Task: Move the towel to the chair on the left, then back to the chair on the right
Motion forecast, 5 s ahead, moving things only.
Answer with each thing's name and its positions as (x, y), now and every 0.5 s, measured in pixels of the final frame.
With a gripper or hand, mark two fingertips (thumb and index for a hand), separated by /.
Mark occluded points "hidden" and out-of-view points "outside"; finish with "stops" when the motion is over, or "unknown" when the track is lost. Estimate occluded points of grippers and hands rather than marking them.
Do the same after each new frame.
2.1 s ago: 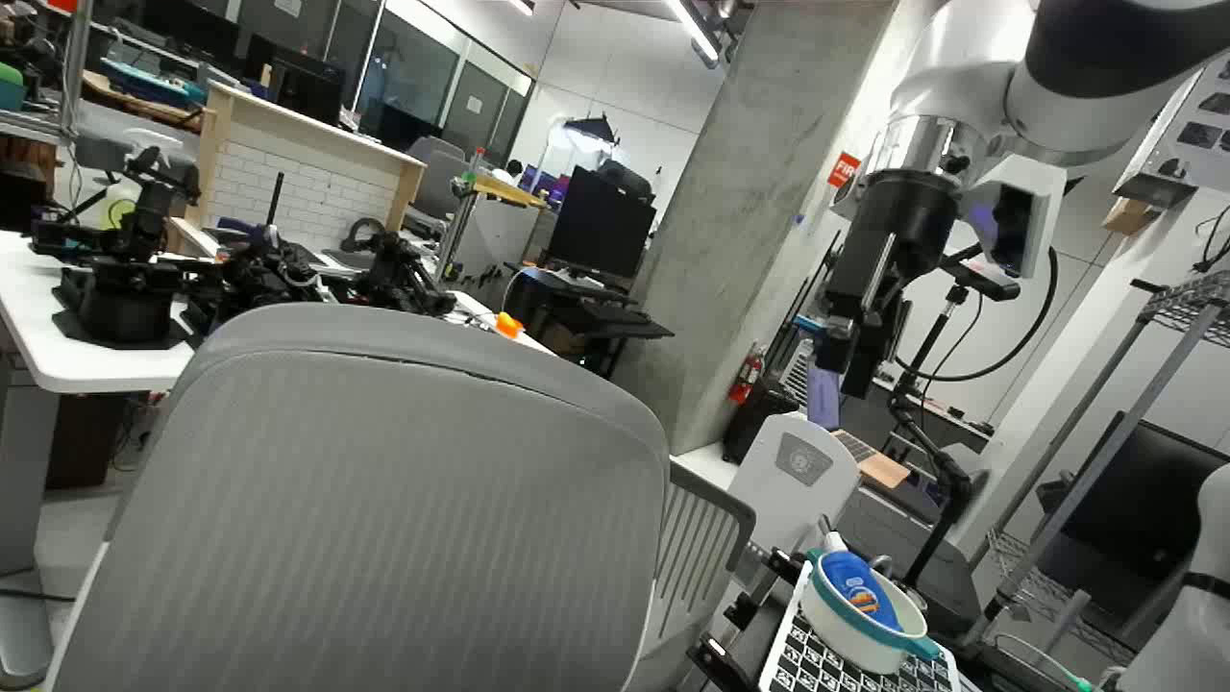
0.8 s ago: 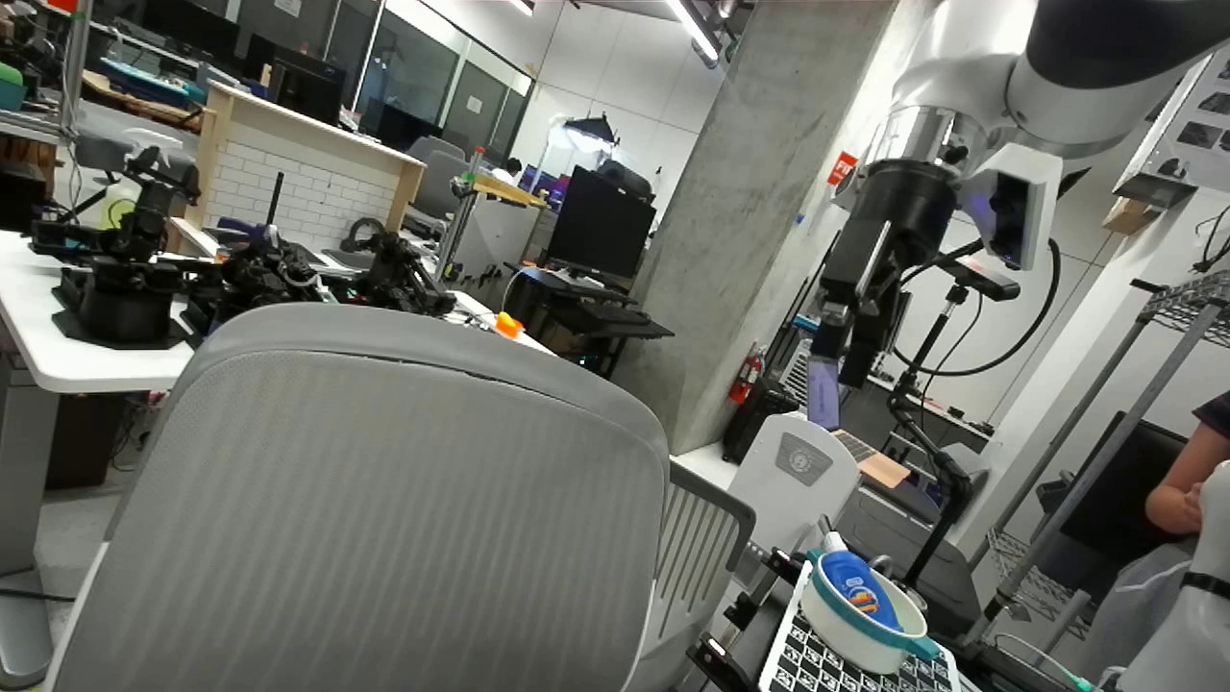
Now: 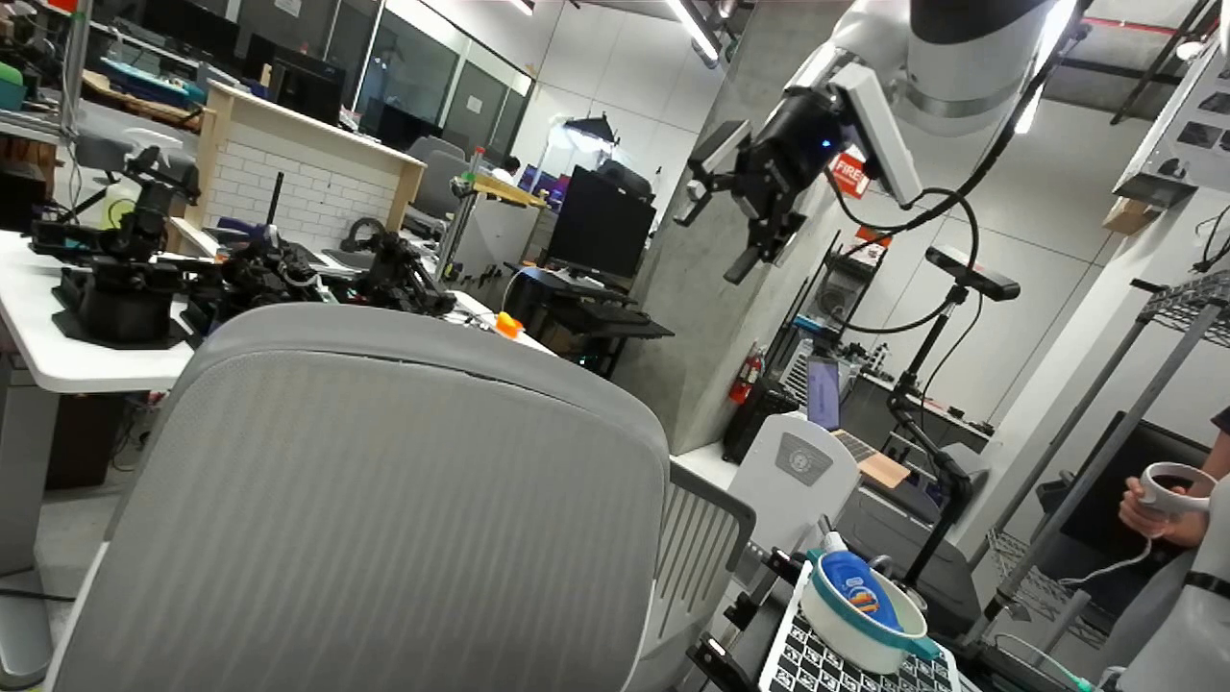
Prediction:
red towel: hidden hidden hidden hidden hidden hidden hidden hidden (577, 358) (566, 281) (545, 170)
white VR controller: (1174, 498) (1157, 505) (1139, 510) (1133, 521) (1140, 532) (1133, 529) (1129, 529) (1137, 513) (1156, 482) (1176, 466) (1194, 470)
human hand: (1165, 484)/(1140, 494) (1148, 493)/(1122, 502) (1130, 499)/(1104, 506) (1123, 511)/(1096, 517) (1130, 521)/(1103, 529) (1123, 518)/(1096, 526) (1119, 517)/(1092, 525) (1127, 503)/(1101, 511) (1148, 470)/(1120, 477) (1166, 453)/(1139, 459) (1183, 456)/(1158, 462)
gripper: (730, 280)/(684, 228) (667, 320)/(611, 273) (674, 357)/(619, 319) (659, 386)/(606, 353) (643, 401)/(588, 369) (639, 421)/(584, 391) (624, 419)/(591, 400) (614, 414)/(610, 412) (610, 363)/(606, 360) (617, 233)/(613, 230) (602, 109)/(598, 103)

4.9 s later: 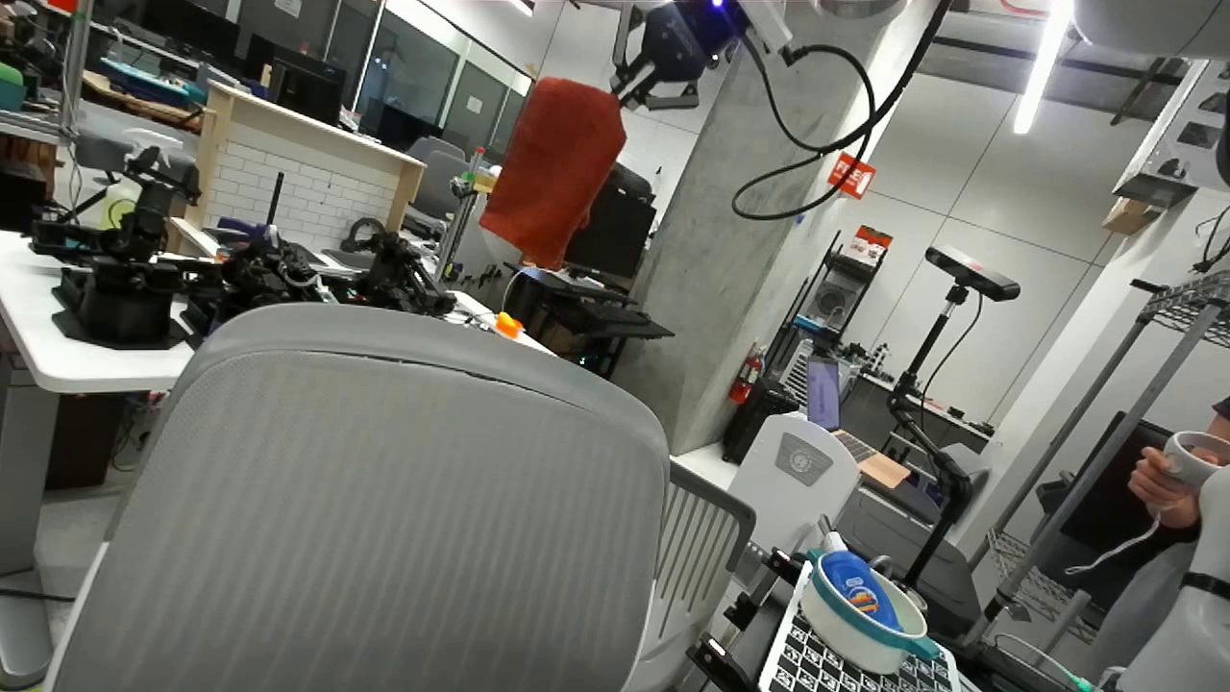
red towel: (552, 171) (506, 169) (486, 250) (499, 322) (516, 344) (522, 356) (513, 368) (504, 387) (495, 408) (486, 430) (484, 434)
white VR controller: (1192, 465) (1211, 497) (1207, 509) (1206, 514) (1187, 512) (1186, 519) (1194, 525) (1198, 528) stops
human hand: (1180, 452)/(1155, 457) (1199, 483)/(1176, 493) (1192, 497)/(1168, 505) (1190, 500)/(1167, 513) (1176, 491)/(1158, 510) (1175, 496)/(1156, 518) (1182, 504)/(1167, 525) (1187, 507)/(1173, 528) stops
gripper: (606, 119)/(602, 114) (558, 98)/(553, 92) (536, 169)/(529, 164) (541, 239)/(535, 235) (555, 253)/(549, 249) (553, 270)/(548, 267) (541, 282)/(536, 279) (533, 290)/(526, 286) (551, 304)/(504, 279) (570, 292)/(501, 252) (569, 292)/(500, 252)

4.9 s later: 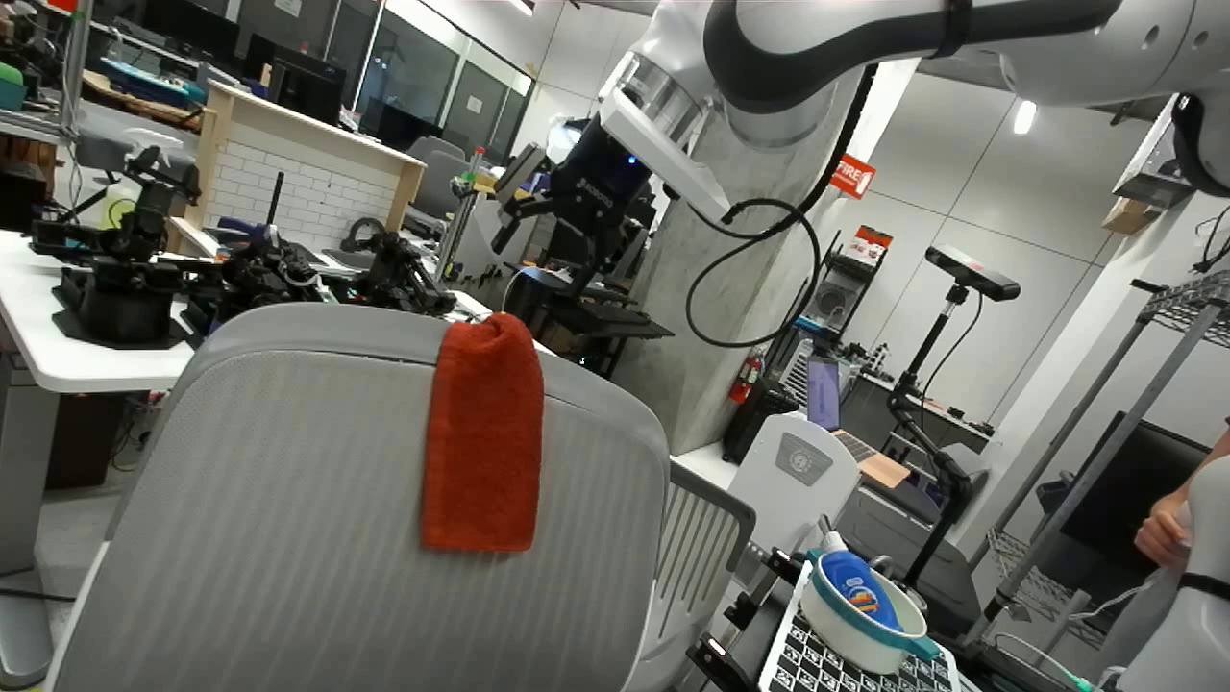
red towel: (484, 434) (484, 434) (484, 434) (484, 434) (477, 432) (468, 426) (473, 419) (491, 381) (530, 325) (570, 304) (603, 289)
white VR controller: (1207, 531) (1199, 531) (1188, 542) (1181, 547) (1179, 546) (1176, 540) (1172, 530) (1172, 503) (1172, 475) stops
human hand: (1195, 509)/(1178, 531) (1187, 514)/(1170, 535) (1178, 523)/(1159, 544) (1173, 528)/(1154, 546) (1172, 526)/(1150, 544) (1169, 521)/(1148, 538) (1164, 512)/(1144, 525) (1163, 488)/(1141, 493) (1162, 464)/(1135, 462) stops
gripper: (569, 292)/(500, 252) (568, 294)/(499, 254) (558, 312)/(486, 274) (538, 334)/(468, 301) (511, 335)/(481, 321) (501, 329)/(495, 327) (505, 328)/(499, 325) (523, 294)/(518, 291) (581, 238)/(577, 235) (645, 219)/(641, 216) (652, 222)/(648, 219)

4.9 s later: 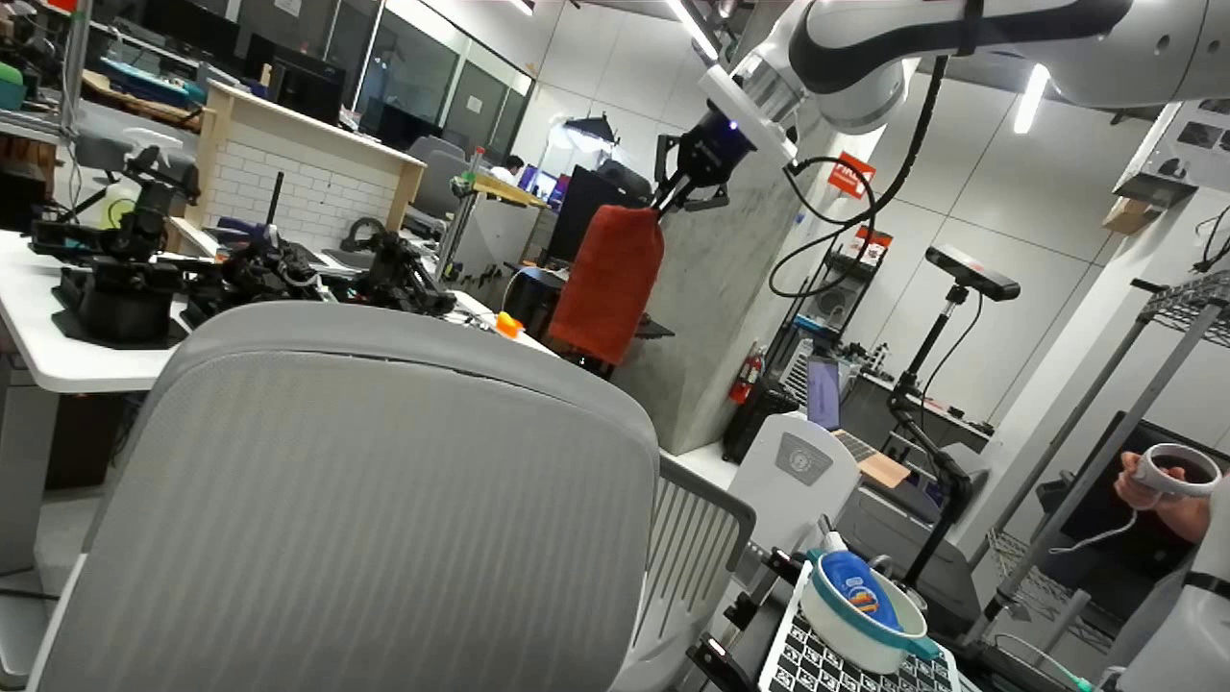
red towel: (605, 286) (584, 302) (575, 312) (596, 328) (621, 353) (615, 344) (592, 332) (560, 349) (569, 335) (594, 329) (598, 338)
white VR controller: (1170, 479) (1185, 496) (1192, 495) (1206, 497) (1211, 493) (1204, 490) (1200, 511) (1203, 515) hidden (1218, 509) (1212, 508)
human hand: (1161, 469)/(1132, 465) (1175, 484)/(1147, 480) (1182, 482)/(1157, 478) (1198, 482)/(1177, 479) (1203, 480)/(1184, 477) (1195, 476)/(1177, 473) (1189, 498)/(1169, 497) (1193, 499)/(1172, 495) (1212, 489)/(1193, 485) (1206, 494)/(1186, 492) (1201, 492)/(1181, 491)
gripper: (653, 220)/(649, 217) (630, 237)/(627, 234) (616, 242)/(612, 239) (641, 251)/(637, 248) (669, 288)/(664, 286) (673, 260)/(669, 257) (652, 249)/(648, 246) (604, 284)/(600, 281) (618, 263)/(614, 260) (645, 262)/(641, 259) (647, 273)/(643, 270)

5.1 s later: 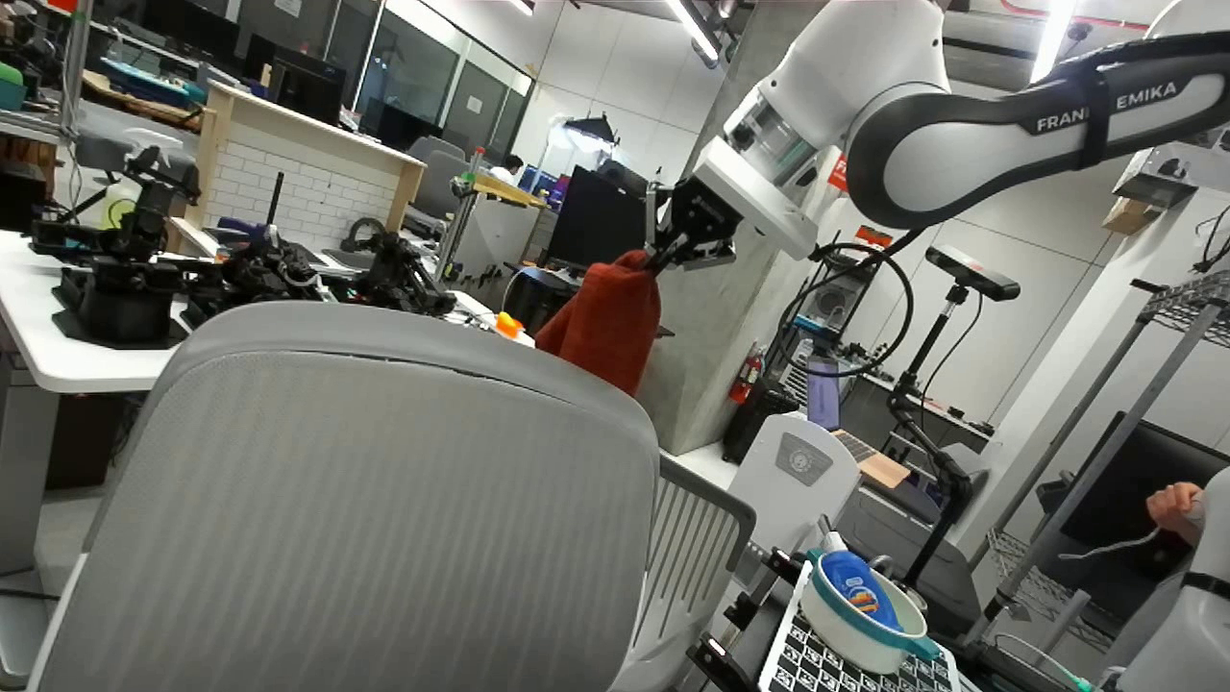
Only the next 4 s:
red towel: (600, 340) (610, 353) (618, 366) (612, 383) (605, 400) hidden hidden hidden hidden
white VR controller: (1211, 507) (1201, 512) (1190, 516) (1180, 525) (1170, 534) (1173, 526) (1187, 515) (1198, 510) (1203, 506)
human hand: (1199, 492)/(1180, 490) (1190, 497)/(1170, 493) (1181, 503)/(1159, 497) (1172, 511)/(1147, 506) (1163, 519)/(1136, 515) (1166, 512)/(1141, 505) (1179, 501)/(1156, 497) (1187, 498)/(1165, 503) (1193, 492)/(1172, 498)
gripper: (647, 273)/(643, 270) (657, 278)/(653, 275) (666, 301)/(662, 299) (657, 330)/(653, 328) (634, 355)/(629, 353) (636, 368)/(615, 356) (655, 351)/(606, 323) (651, 361)/(594, 322) (666, 346)/(607, 299)

